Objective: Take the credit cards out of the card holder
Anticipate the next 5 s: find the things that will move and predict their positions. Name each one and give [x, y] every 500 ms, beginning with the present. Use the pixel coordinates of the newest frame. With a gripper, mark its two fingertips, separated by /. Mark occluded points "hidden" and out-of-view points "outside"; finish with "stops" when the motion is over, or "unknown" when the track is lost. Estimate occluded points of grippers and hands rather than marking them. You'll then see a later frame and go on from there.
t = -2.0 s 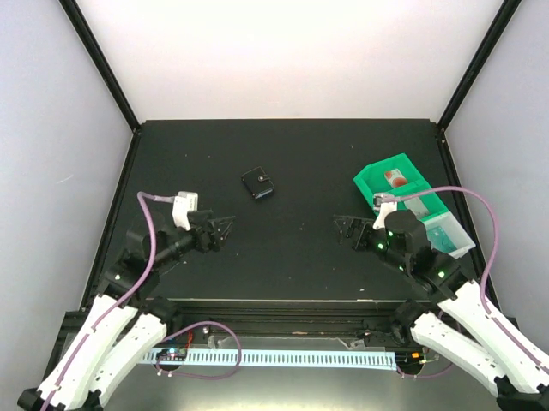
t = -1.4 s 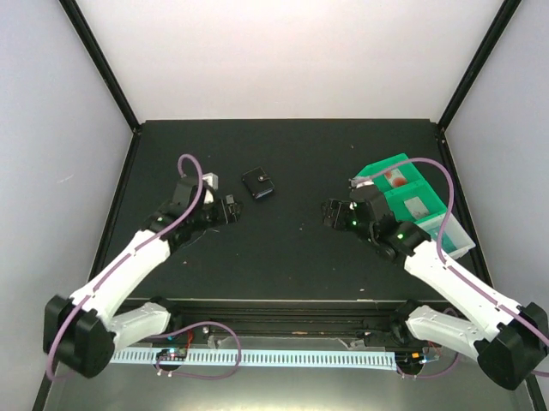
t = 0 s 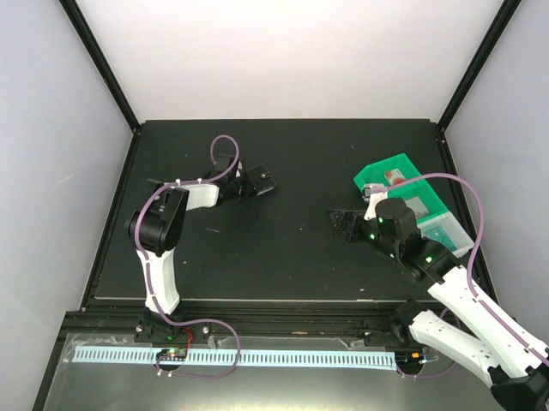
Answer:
black card holder: [260, 181] [265, 203] [271, 228] [290, 256] [297, 266] [296, 267] [296, 267] [297, 266] [297, 264] [290, 263] [274, 263]
robot's left gripper: [252, 191]/[259, 186] [253, 194]/[255, 192] [261, 235]/[262, 235] [281, 270]/[285, 270] [281, 280]/[289, 277] [270, 269]/[280, 267] [251, 268]/[262, 266] [246, 271]/[257, 268] [246, 271]/[257, 269] [248, 275]/[259, 273] [262, 266]/[266, 265]
robot's right gripper: [329, 212]/[356, 211] [330, 220]/[357, 218] [326, 243]/[350, 240] [321, 252]/[334, 252] [313, 264]/[324, 263] [304, 264]/[313, 263] [295, 265]/[304, 263] [296, 266]/[305, 263] [304, 261]/[305, 261] [297, 261]/[297, 261] [282, 260]/[282, 260]

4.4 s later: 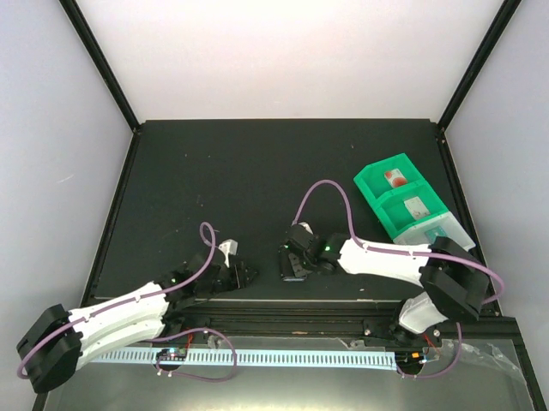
black card holder: [293, 263] [275, 262] [274, 267] [275, 271] [274, 270] [273, 269] [276, 269] [281, 270] stops
robot's left gripper: [248, 275]/[258, 272] [260, 267]/[265, 266] [270, 265]/[273, 264] [267, 269]/[269, 268] [268, 268]/[270, 268] [253, 260]/[267, 259] [243, 261]/[258, 260] [242, 269]/[256, 267] [240, 269]/[253, 265] [245, 270]/[255, 265] [247, 272]/[257, 269]
robot's right gripper: [299, 260]/[299, 260] [282, 259]/[282, 259] [281, 266]/[281, 266] [282, 268]/[282, 268] [285, 266]/[285, 266] [285, 256]/[285, 256] [286, 255]/[286, 255] [314, 267]/[314, 267] [303, 258]/[312, 256] [286, 267]/[293, 265] [296, 274]/[302, 272]

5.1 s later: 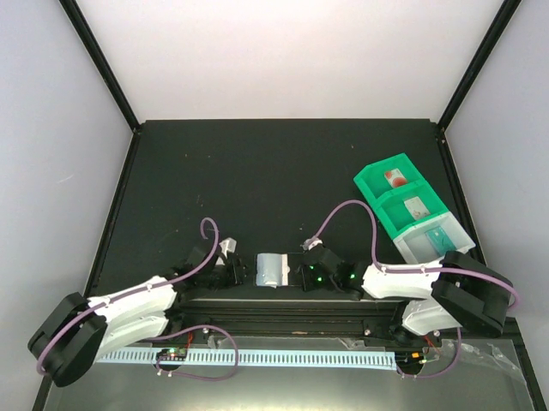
robot's left gripper: [246, 274]/[256, 271] [259, 271]/[268, 268] [272, 264]/[279, 262] [257, 264]/[271, 262] [259, 264]/[275, 260] [268, 265]/[278, 261] [267, 269]/[275, 266] [270, 267]/[280, 263] [278, 270]/[286, 265] [281, 261]/[290, 258] [273, 266]/[282, 264]

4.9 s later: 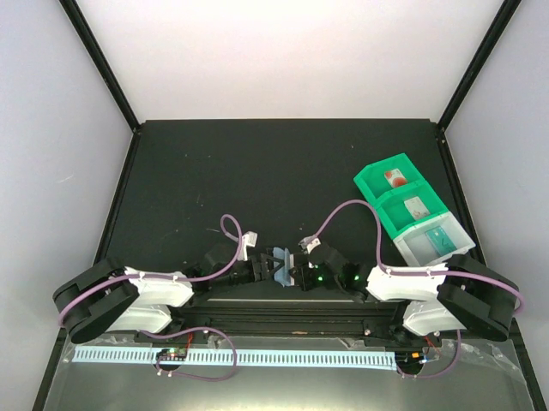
robot's left gripper: [273, 265]/[283, 263] [277, 265]/[278, 265] [273, 269]/[274, 269] [265, 269]/[266, 269] [265, 270]/[266, 270] [265, 269]/[266, 269] [263, 269]/[264, 268] [263, 269]/[264, 269] [263, 269]/[264, 269] [261, 271]/[266, 269] [265, 269]/[271, 267]
robot's right gripper: [290, 271]/[295, 270] [287, 271]/[296, 268] [281, 270]/[298, 267] [290, 269]/[297, 268] [291, 260]/[305, 257] [272, 269]/[290, 264] [269, 273]/[286, 268] [281, 269]/[292, 266] [286, 261]/[295, 259] [275, 269]/[282, 267] [285, 273]/[287, 273]

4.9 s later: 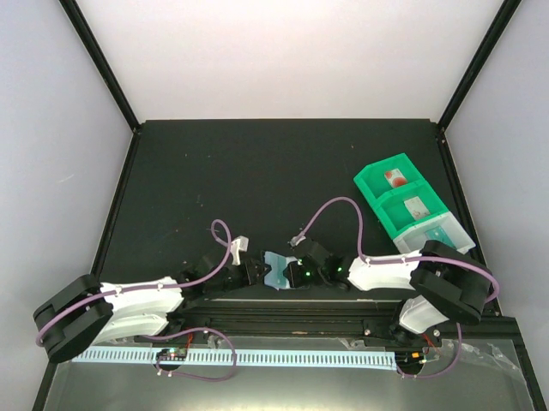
robot's left gripper: [265, 269]/[270, 268] [269, 267]/[270, 267] [270, 269]/[274, 268] [273, 270]/[274, 270] [273, 270]/[275, 270] [278, 269]/[279, 269] [272, 269]/[274, 269] [269, 270]/[270, 270] [257, 269]/[266, 267] [249, 263]/[261, 261] [267, 272]/[278, 271]
robot's right gripper: [284, 273]/[286, 273] [285, 273]/[287, 273] [286, 273]/[287, 272] [286, 273]/[288, 273] [285, 273]/[287, 273] [285, 273]/[287, 272] [283, 268]/[290, 267] [284, 266]/[295, 264] [292, 266]/[298, 264] [293, 272]/[297, 271] [296, 274]/[299, 273]

